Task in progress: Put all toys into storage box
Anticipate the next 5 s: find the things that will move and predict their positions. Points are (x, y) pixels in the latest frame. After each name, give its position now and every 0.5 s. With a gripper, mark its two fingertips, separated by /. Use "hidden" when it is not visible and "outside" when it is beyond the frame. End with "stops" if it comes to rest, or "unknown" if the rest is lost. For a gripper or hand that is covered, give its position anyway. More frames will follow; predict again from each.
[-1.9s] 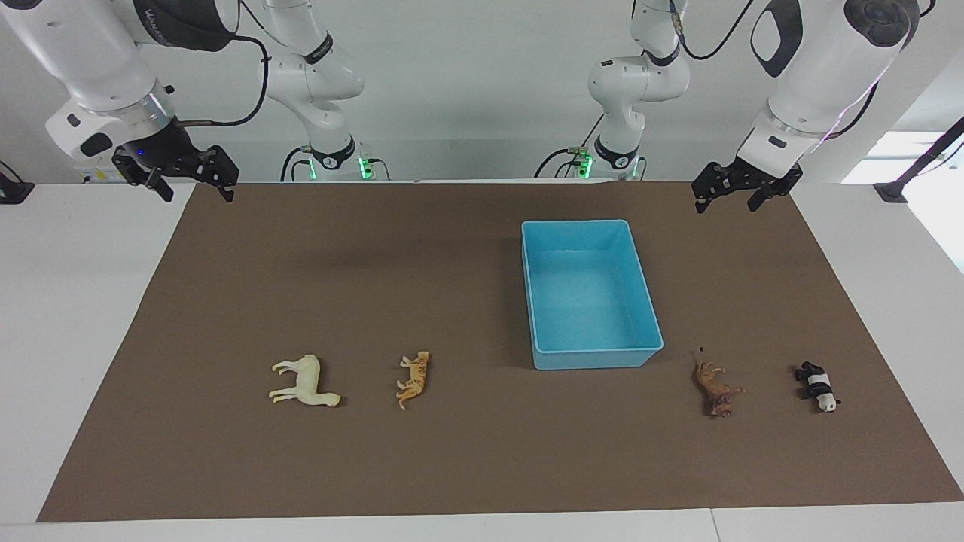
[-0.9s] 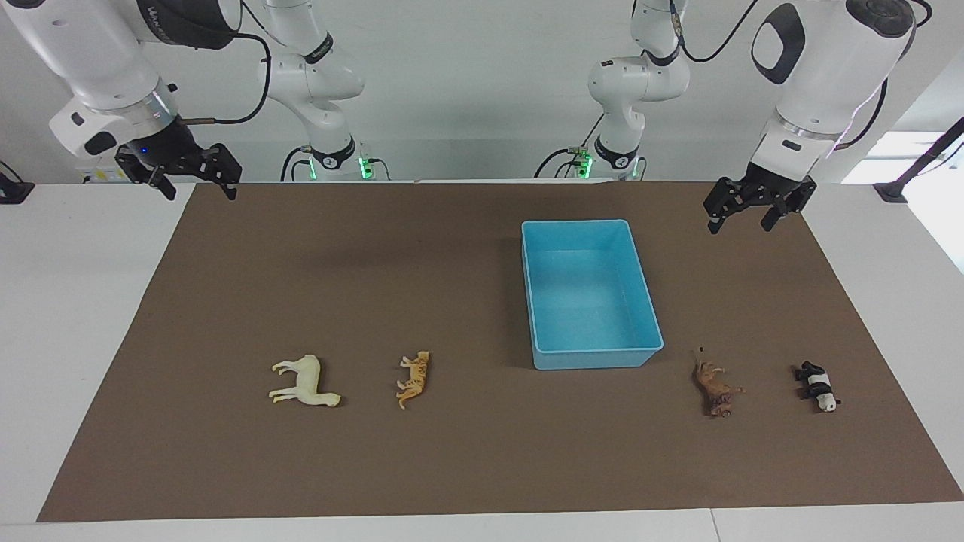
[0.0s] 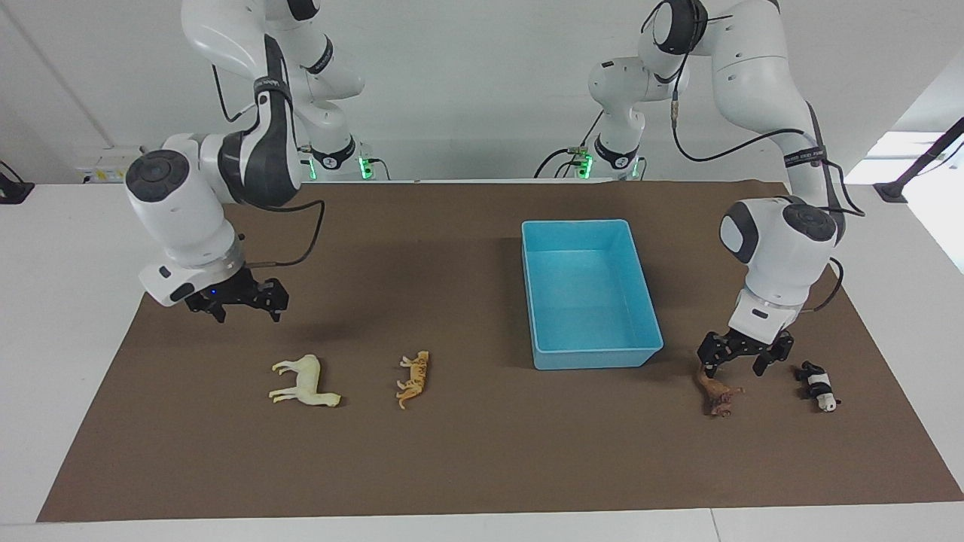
cream toy horse: (304, 382) (304, 382) (304, 382) (306, 387) (302, 390) (292, 372) (293, 327) (493, 253) (568, 265) (565, 282) (565, 282)
brown toy lion: (715, 387) (715, 387) (715, 387) (724, 390) (737, 363) (637, 316) (590, 315) (576, 313) (575, 313) (581, 322) (581, 322)
robot's left gripper: (711, 381)/(755, 378) (697, 382)/(739, 380) (694, 382)/(728, 380) (701, 384)/(717, 383) (715, 362)/(731, 360) (588, 297)/(604, 294) (586, 294)/(625, 289) (731, 322)/(778, 319) (799, 391)/(846, 387) (832, 412)/(877, 404) (823, 417)/(866, 408)
robot's right gripper: (235, 332)/(286, 330) (263, 364)/(311, 360) (275, 379)/(321, 374) (281, 385)/(325, 380) (296, 389)/(316, 387) (277, 366)/(299, 364) (342, 290)/(364, 289) (505, 245)/(525, 242) (568, 272)/(586, 268) (547, 259)/(590, 258) (441, 312)/(490, 318)

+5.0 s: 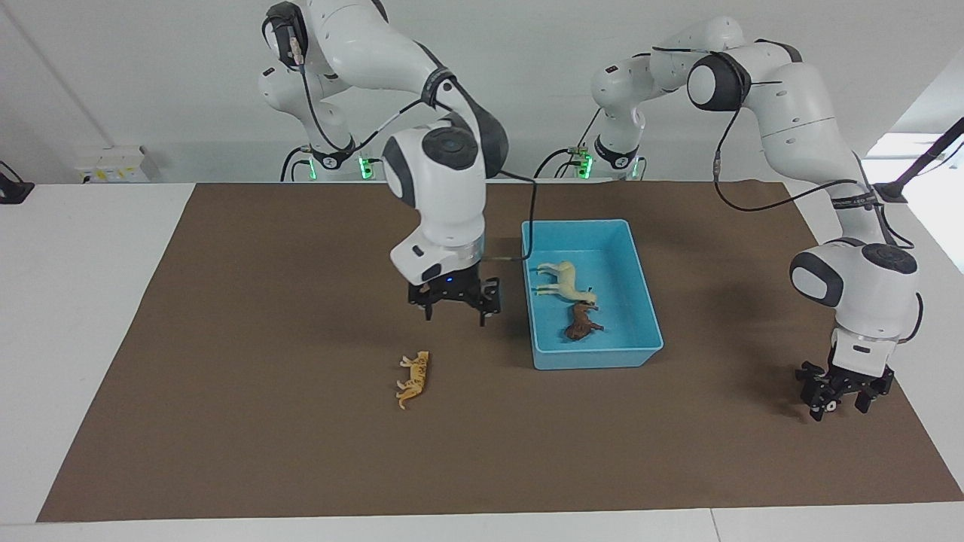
orange toy tiger: (414, 376) (414, 376) (414, 376) (414, 378) (411, 380) (410, 381) (397, 374) (385, 370) stops
black and white toy panda: (816, 385) (816, 385) (815, 385) (813, 385) (812, 383) (812, 379) (803, 370) (797, 352) (787, 338) (768, 330) (672, 298)
robot's left gripper: (822, 417)/(865, 408) (820, 418)/(841, 414) (823, 415)/(827, 414) (817, 416)/(821, 415) (834, 404)/(876, 399) (810, 385)/(858, 391) (786, 380)/(833, 388) (789, 374)/(824, 379) (796, 367)/(799, 368) (776, 364)/(779, 364) (674, 331)/(677, 330)
robot's right gripper: (433, 316)/(482, 322) (393, 349)/(439, 357) (388, 372)/(431, 380) (392, 378)/(434, 386) (407, 384)/(422, 387) (406, 381)/(421, 384) (392, 370)/(408, 373) (382, 367)/(399, 370) stops

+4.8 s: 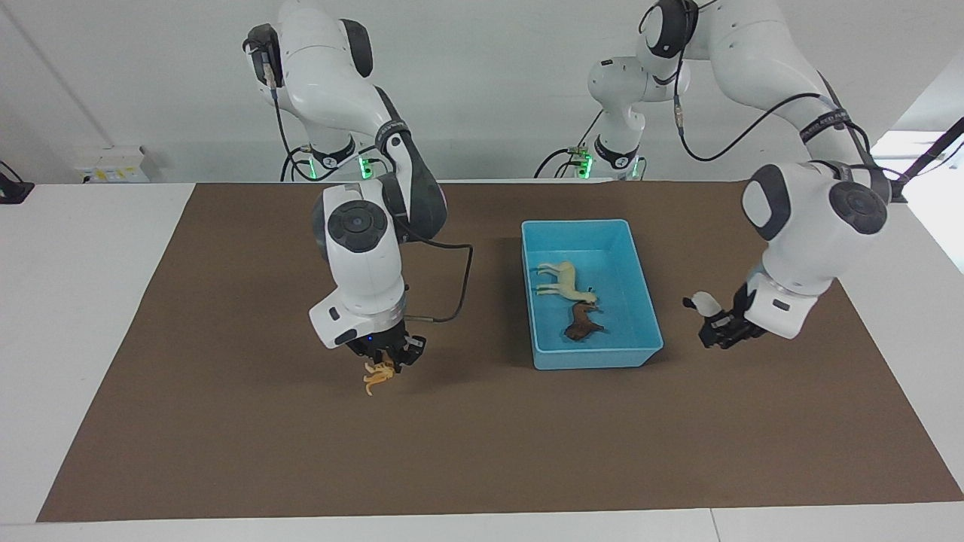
orange toy tiger: (381, 369) (385, 366) (437, 329) (532, 287) (607, 271) stops
black and white toy panda: (706, 309) (614, 281) (609, 293) (605, 302) stops
robot's left gripper: (728, 349)/(731, 348) (617, 309)/(631, 306) (663, 283)/(706, 272) (719, 219)/(767, 217) (717, 214)/(767, 215) (717, 214)/(767, 215) (708, 214)/(760, 217) stops
robot's right gripper: (380, 366)/(397, 369) (380, 366)/(397, 370) (401, 336)/(418, 339) (575, 262)/(594, 259) (599, 283)/(619, 279) (576, 270)/(624, 264) (390, 288)/(444, 288) (229, 317)/(282, 318) (170, 237)/(226, 238) (150, 189)/(208, 191) (165, 222)/(220, 225)

